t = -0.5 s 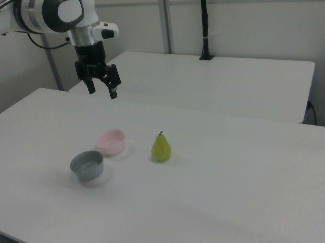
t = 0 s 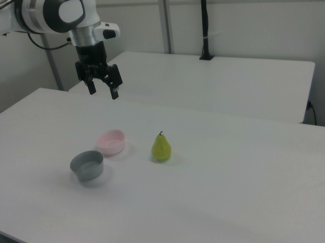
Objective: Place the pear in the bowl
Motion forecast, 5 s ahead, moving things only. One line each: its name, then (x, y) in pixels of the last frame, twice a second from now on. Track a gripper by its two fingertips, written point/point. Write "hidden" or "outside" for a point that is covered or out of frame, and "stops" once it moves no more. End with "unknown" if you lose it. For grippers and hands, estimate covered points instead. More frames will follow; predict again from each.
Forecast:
green pear: (161, 148) (161, 148) (161, 148) (161, 148) (157, 143) (144, 128) (132, 113) (117, 112) (103, 122) (105, 129) (106, 136)
gripper: (115, 98)/(95, 94) (139, 106)/(116, 102) (157, 124)/(136, 120) (167, 143)/(146, 139) (171, 152)/(152, 149) (171, 147)/(155, 145) (156, 116)/(139, 114) (109, 110)/(93, 108) (112, 129)/(98, 127) (115, 139)/(101, 137) (117, 139)/(100, 136)

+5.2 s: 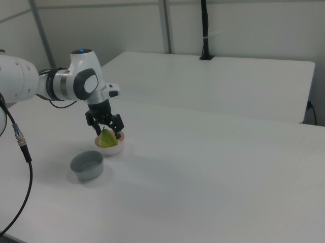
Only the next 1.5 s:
gripper: (118, 138)/(101, 135) (119, 126)/(101, 122) (120, 104)/(100, 100) (114, 97)/(94, 93)

